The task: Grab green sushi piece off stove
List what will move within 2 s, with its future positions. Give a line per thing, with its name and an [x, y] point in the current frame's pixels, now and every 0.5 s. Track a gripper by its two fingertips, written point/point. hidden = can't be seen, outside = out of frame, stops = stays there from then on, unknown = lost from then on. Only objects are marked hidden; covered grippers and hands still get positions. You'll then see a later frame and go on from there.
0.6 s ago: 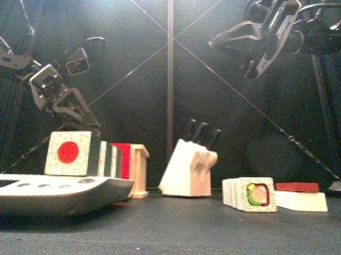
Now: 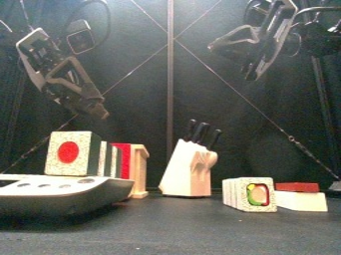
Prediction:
left gripper: [101, 119]/[108, 115] [93, 137]/[106, 141] [88, 144]/[106, 148] [86, 151]/[103, 153] [90, 157]/[102, 155]

